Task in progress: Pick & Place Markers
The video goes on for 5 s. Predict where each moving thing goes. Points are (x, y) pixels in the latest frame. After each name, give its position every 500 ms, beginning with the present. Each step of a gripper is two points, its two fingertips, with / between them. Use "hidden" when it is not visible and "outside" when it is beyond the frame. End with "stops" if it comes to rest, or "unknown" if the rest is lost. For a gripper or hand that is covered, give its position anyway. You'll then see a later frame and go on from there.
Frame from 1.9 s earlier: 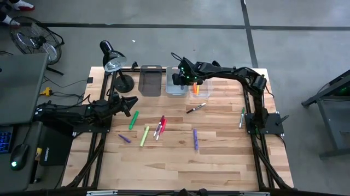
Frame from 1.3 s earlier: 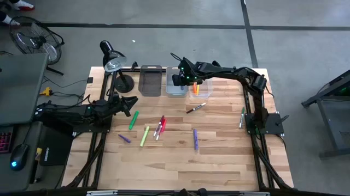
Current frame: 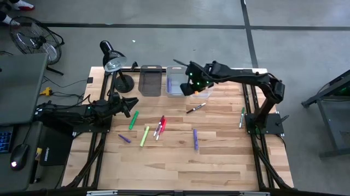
purple marker: (170, 85) (173, 85) (178, 85) (183, 85) stops
robot's left gripper: (137, 98)/(138, 100) (137, 99)/(138, 101) (139, 104)/(140, 106) (140, 108)/(141, 110) stops
robot's right gripper: (188, 92)/(192, 91) (190, 106)/(195, 104) (196, 126)/(200, 124) (199, 140)/(203, 138) (194, 139)/(199, 138) (193, 139)/(197, 138) (195, 143)/(200, 141) (197, 144)/(202, 142) (199, 143)/(201, 142) (198, 143)/(200, 142) (197, 146)/(200, 145)

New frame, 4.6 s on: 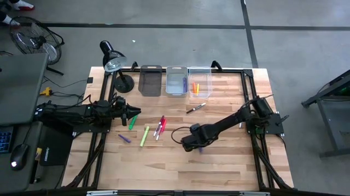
purple marker: (199, 143) (198, 145) (191, 133) (184, 122) (182, 102) (183, 85) (180, 81) (178, 80) stops
robot's right gripper: (198, 144)/(200, 143) (197, 146)/(199, 145) (193, 146)/(195, 145) (182, 125)/(184, 124) (180, 103)/(182, 102) (182, 85)/(184, 84) (177, 79)/(179, 79) (174, 78)/(176, 78) (176, 78)/(179, 78) (174, 80)/(177, 80) (175, 82)/(179, 82)

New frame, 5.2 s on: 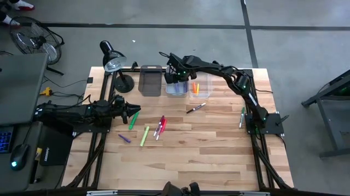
robot's left gripper: (140, 107)/(141, 108) (140, 107)/(141, 109) (140, 108)/(141, 110) (140, 108)/(141, 110) (140, 105)/(141, 107) (136, 104)/(138, 106) (134, 112)/(136, 114) (128, 119)/(134, 123) (127, 122)/(134, 127) (129, 122)/(136, 126) (129, 125)/(135, 128)
robot's right gripper: (175, 82)/(179, 81) (176, 78)/(179, 77) (180, 84)/(184, 81) (184, 94)/(187, 91) (198, 99)/(201, 96) (199, 101)/(202, 98) (199, 101)/(202, 98) (200, 101)/(202, 98) (200, 102)/(202, 99) (199, 105)/(202, 102) (200, 107)/(203, 104)

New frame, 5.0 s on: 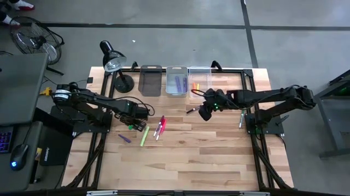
green marker: (133, 120) (135, 120) hidden hidden (172, 100) (178, 96) (179, 96) stops
robot's left gripper: (129, 125)/(135, 128) (131, 127)/(133, 128) (137, 123)/(139, 125) (152, 112)/(153, 114) (171, 101)/(172, 103) (175, 99)/(176, 101) (175, 99)/(176, 101) (175, 99)/(176, 102) (175, 99)/(176, 103) (169, 97)/(171, 104) (153, 92)/(156, 98)
robot's right gripper: (200, 107)/(203, 104) (200, 107)/(203, 104) (200, 107)/(203, 104) (193, 109)/(194, 106) (185, 103)/(186, 99) (183, 98)/(184, 93) (180, 97)/(181, 92) (180, 95)/(180, 93) (180, 96)/(180, 94) (181, 95)/(181, 93) (182, 93)/(183, 91)

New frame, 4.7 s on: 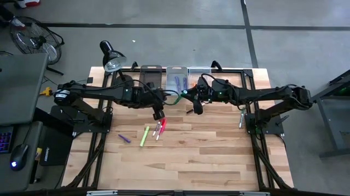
green marker: (180, 97) (182, 93) (178, 82) (178, 82) (178, 83) (178, 83) (180, 84) stops
robot's left gripper: (162, 96)/(164, 103) (148, 93)/(151, 98) (144, 98)/(146, 103) (133, 99)/(133, 103) (131, 103)/(131, 107) stops
robot's right gripper: (181, 95)/(182, 93) (182, 90)/(183, 88) (178, 77)/(179, 76) (174, 70)/(175, 70) (175, 74)/(176, 74) (177, 77)/(179, 77) (180, 77)/(182, 77) (179, 78)/(181, 78) (178, 79)/(180, 78) (177, 80)/(179, 80) (176, 81)/(179, 80)

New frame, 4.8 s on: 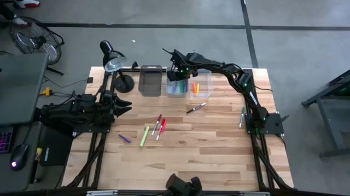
robot's left gripper: (132, 103)/(132, 108) (132, 103)/(132, 108) (132, 103)/(132, 108) (132, 106)/(132, 110) (132, 108)/(131, 112) (132, 110)/(131, 114) (132, 110)/(131, 114) (132, 110)/(131, 114) (132, 109)/(131, 113) (132, 111)/(131, 115) (132, 112)/(131, 116)
robot's right gripper: (176, 80)/(180, 80) (175, 77)/(179, 76) (174, 73)/(178, 72) (178, 86)/(181, 83) (187, 100)/(188, 96) (196, 107)/(199, 104) (211, 115)/(216, 114) (231, 116)/(235, 116) (233, 118)/(238, 118) (227, 124)/(231, 125) (229, 135)/(234, 136)

